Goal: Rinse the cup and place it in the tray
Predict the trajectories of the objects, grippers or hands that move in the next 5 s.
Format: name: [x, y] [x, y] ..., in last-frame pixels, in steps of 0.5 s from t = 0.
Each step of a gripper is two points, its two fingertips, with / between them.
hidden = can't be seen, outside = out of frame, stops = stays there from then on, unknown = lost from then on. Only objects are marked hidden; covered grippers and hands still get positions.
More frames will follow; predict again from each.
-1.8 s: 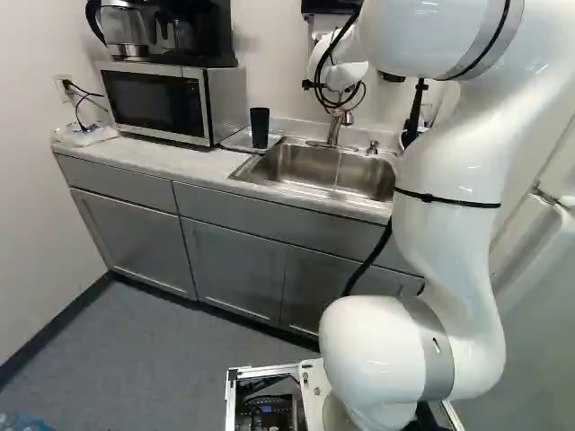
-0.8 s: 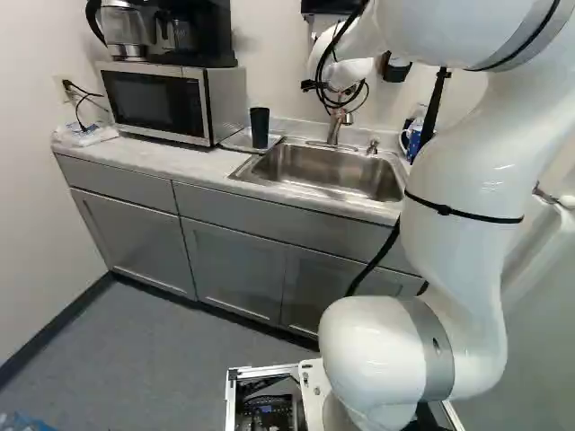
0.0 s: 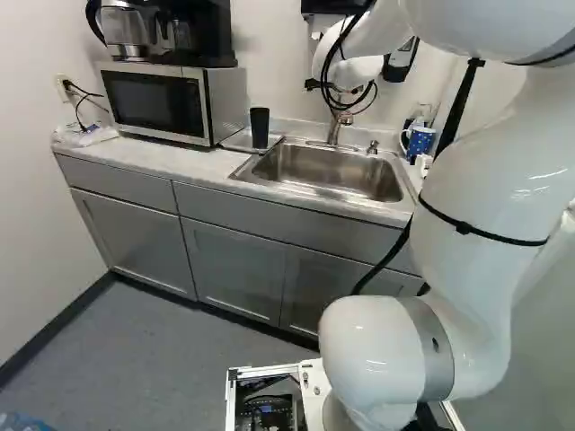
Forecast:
black robot gripper: [312, 89]/[343, 109] [317, 101]/[353, 122] [318, 123]/[359, 133] [319, 140]/[363, 143] stops

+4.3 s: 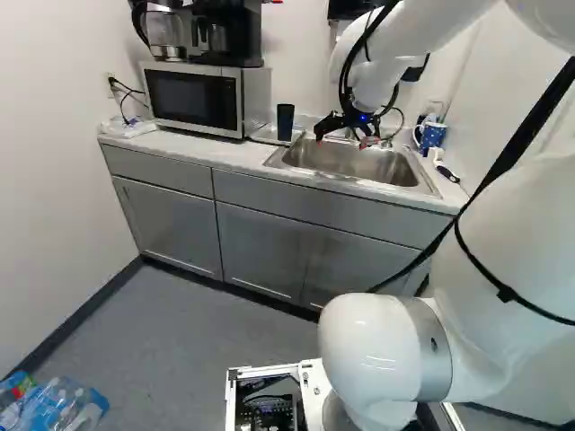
metal faucet handle: hidden hidden [312, 96] [305, 95] [296, 94] stops
black robot gripper: [319, 145]/[364, 146] [319, 145]/[364, 146] [319, 145]/[364, 146] [319, 144]/[364, 146] [319, 144]/[364, 146] [318, 144]/[364, 147] [317, 147]/[362, 152] [313, 155]/[358, 164] [309, 164]/[351, 183] [305, 177]/[345, 204] [301, 189]/[342, 226]

